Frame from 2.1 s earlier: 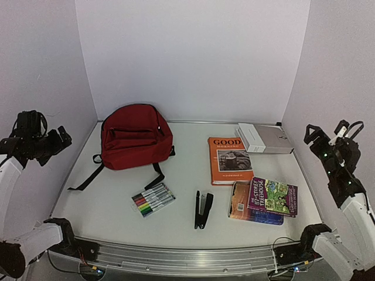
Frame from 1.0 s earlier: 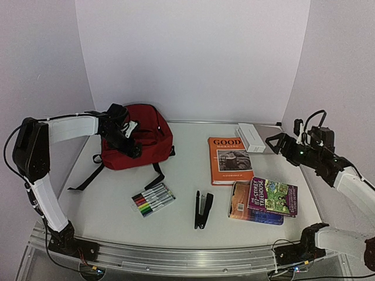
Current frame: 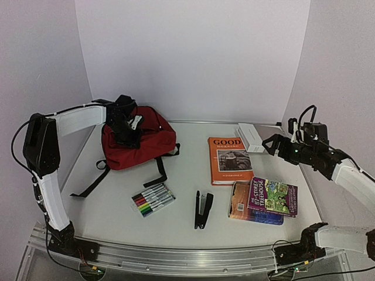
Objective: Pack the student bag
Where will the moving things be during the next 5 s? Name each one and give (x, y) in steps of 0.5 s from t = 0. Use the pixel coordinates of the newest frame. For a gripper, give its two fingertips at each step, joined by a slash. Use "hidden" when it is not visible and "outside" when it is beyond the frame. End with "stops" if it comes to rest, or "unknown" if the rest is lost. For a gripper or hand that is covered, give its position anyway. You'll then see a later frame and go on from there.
red backpack: (138, 139) (152, 150) (156, 153) (156, 153) (156, 153) (155, 151) (154, 152) (158, 170) (160, 177) stops
pack of colored markers: (154, 200) (154, 200) (154, 200) (154, 200) (154, 201) (155, 203) (157, 206) (159, 211) stops
robot's left gripper: (139, 148)/(139, 148) (164, 135)/(165, 135) (129, 136)/(146, 127) (102, 155)/(115, 141) (114, 162)/(123, 149) (123, 146)/(124, 146) (116, 145)/(116, 145) (108, 188)/(117, 174) (114, 197)/(123, 182) (117, 194)/(123, 182) (118, 193)/(122, 187)
robot's right gripper: (263, 143)/(280, 151) (261, 143)/(278, 152) (242, 149)/(258, 156) (192, 168)/(207, 176) (179, 171)/(192, 178) (182, 172)/(183, 172) (193, 164)/(193, 164) (196, 169)/(212, 172) (153, 184)/(168, 180) (146, 190)/(157, 185) (148, 189)/(152, 186)

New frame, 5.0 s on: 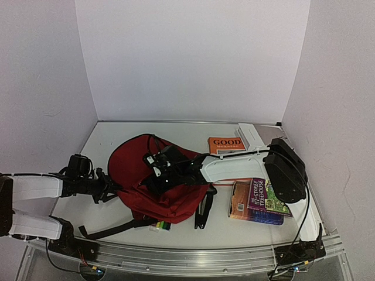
pack of colored markers: (161, 213) (161, 213) (161, 213) (161, 213) (161, 213) (161, 213) (161, 213) (161, 213) (161, 213) (166, 212) (187, 205)
black stapler: (203, 210) (203, 210) (203, 210) (203, 210) (203, 210) (203, 210) (203, 210) (203, 210) (203, 210) (204, 209) (212, 209)
robot's left gripper: (119, 193)/(122, 187) (120, 192)/(120, 192) (120, 192)/(120, 192) (120, 191)/(120, 191) (118, 191)/(118, 190) (108, 172)/(121, 159) (126, 170)/(143, 163) (136, 172)/(154, 170) (145, 175)/(152, 175) (147, 161)/(147, 161) (149, 161)/(149, 161)
robot's right gripper: (148, 189)/(151, 187) (151, 188)/(151, 188) (159, 176)/(159, 176) (175, 165)/(175, 165) (184, 153)/(184, 153) (180, 144)/(198, 141) (194, 168)/(214, 170) (195, 186)/(212, 189) (195, 192)/(201, 193) (197, 165)/(197, 165) (200, 129)/(214, 129)

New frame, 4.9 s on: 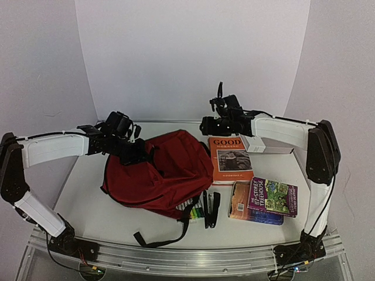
red backpack: (159, 174) (153, 181) stops
robot's left gripper: (150, 159)/(150, 159) (143, 173)/(143, 173) (138, 182)/(138, 182) (138, 183)/(138, 183) (138, 183)/(138, 183) (138, 181)/(138, 181) (132, 174)/(141, 168) (131, 177)/(135, 173) (139, 185)/(141, 184) (150, 173)/(152, 172) (154, 180)/(155, 179)
robot's right gripper: (200, 128)/(213, 129) (177, 140)/(195, 138) (156, 172)/(172, 165) (152, 184)/(166, 176) (159, 185)/(161, 183) (159, 168)/(159, 168) (156, 167)/(157, 167) stops

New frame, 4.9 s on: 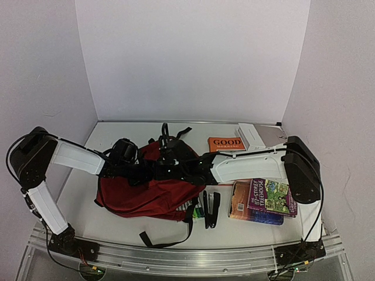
black stapler: (212, 209) (212, 209) (212, 209) (212, 209) (212, 209) (212, 209) (214, 208) (216, 207) (218, 194) (201, 197) (193, 207)
robot's left gripper: (153, 178)/(155, 177) (152, 181)/(153, 180) (139, 173)/(149, 168) (117, 177)/(134, 167) (116, 178)/(134, 167) (116, 179)/(134, 168) (117, 180)/(135, 168) (121, 181)/(139, 171) (137, 175)/(153, 169) (167, 181)/(177, 183) (178, 187)/(183, 189)
robot's right gripper: (156, 168)/(156, 168) (161, 169)/(161, 169) (160, 161)/(178, 159) (191, 185)/(214, 183) (200, 204)/(222, 204) (204, 208)/(223, 207) (203, 206)/(219, 206) (209, 204)/(220, 204) (213, 191)/(223, 190) (196, 191)/(202, 189) (187, 204)/(190, 202)

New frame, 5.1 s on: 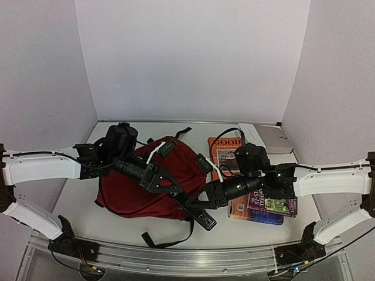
black stapler: (192, 208) (191, 206) (192, 202) (187, 193) (145, 161) (120, 164) (118, 173) (123, 175) (131, 176) (140, 176) (150, 176)
robot's left gripper: (178, 187)/(183, 190) (181, 192)/(183, 193) (182, 189)/(184, 190) (176, 183)/(180, 182) (142, 157)/(147, 153) (105, 160)/(109, 154) (107, 177)/(112, 170) (112, 176)/(116, 169) (119, 177)/(123, 170) (127, 170)/(131, 164) (142, 172)/(146, 166)
robot's right gripper: (187, 204)/(189, 202) (185, 201)/(186, 200) (185, 197)/(187, 196) (191, 180)/(196, 180) (187, 172)/(199, 172) (169, 168)/(187, 164) (150, 168)/(166, 163) (149, 173)/(160, 167) (153, 169)/(154, 169) (150, 169)/(151, 169) (147, 165)/(148, 165)

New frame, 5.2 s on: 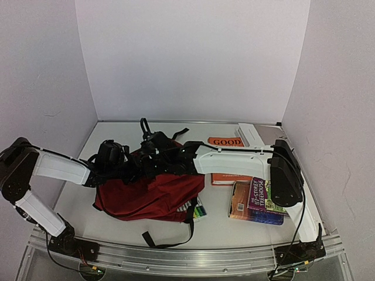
red backpack: (151, 183) (151, 184) (151, 184) (151, 184) (157, 182) (163, 180) (164, 180) (164, 183) (164, 186) stops
black stapler: (153, 176) (153, 177) (154, 178) (154, 177) (159, 176) (165, 174) (166, 174) (171, 176) (176, 179) stops
robot's left gripper: (146, 171)/(150, 166) (135, 177)/(148, 166) (130, 178)/(143, 168) (132, 186)/(141, 179) (146, 179)/(151, 176) (158, 174)/(161, 172) (162, 175)/(165, 173) (144, 176)/(153, 170) (147, 170)/(160, 163) (155, 170)/(162, 166) (158, 177)/(163, 173)
robot's right gripper: (148, 166)/(149, 165) (151, 167)/(151, 167) (151, 167)/(152, 167) (151, 167)/(152, 167) (152, 167)/(153, 167) (157, 165)/(158, 165) (158, 166)/(159, 165) (167, 174)/(168, 174) (167, 171)/(168, 171) stops

